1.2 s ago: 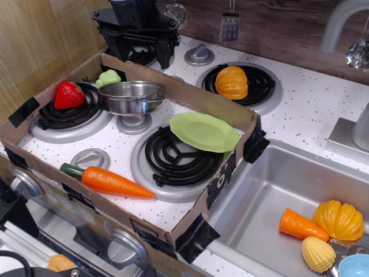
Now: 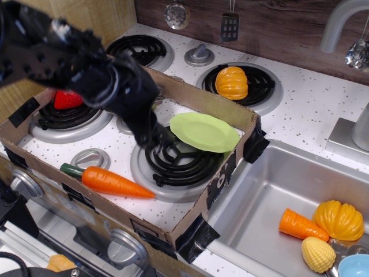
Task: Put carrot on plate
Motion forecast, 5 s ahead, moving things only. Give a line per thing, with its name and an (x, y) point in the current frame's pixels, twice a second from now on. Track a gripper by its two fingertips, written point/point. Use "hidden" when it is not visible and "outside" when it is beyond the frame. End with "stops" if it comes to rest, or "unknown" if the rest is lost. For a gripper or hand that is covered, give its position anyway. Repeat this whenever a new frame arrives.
orange toy carrot with green stem: (109, 182) (109, 182) (109, 182) (108, 180) (105, 170) (120, 163) (128, 125) (161, 106) (195, 104) (205, 110) (212, 114)
black robot gripper: (150, 149)/(164, 140) (131, 194)/(138, 161) (127, 205)/(131, 168) (126, 204)/(129, 170) (121, 188)/(123, 167) (132, 184)/(137, 161) (142, 143)/(148, 122) (176, 125)/(181, 104) (208, 129)/(213, 106) (216, 143)/(222, 115) (216, 155)/(232, 115)

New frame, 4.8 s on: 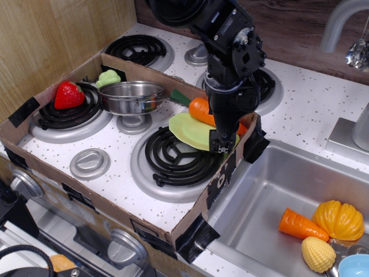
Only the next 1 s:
black robot gripper: (220, 151)/(228, 121) (208, 128)/(208, 87) (201, 104)/(182, 59)

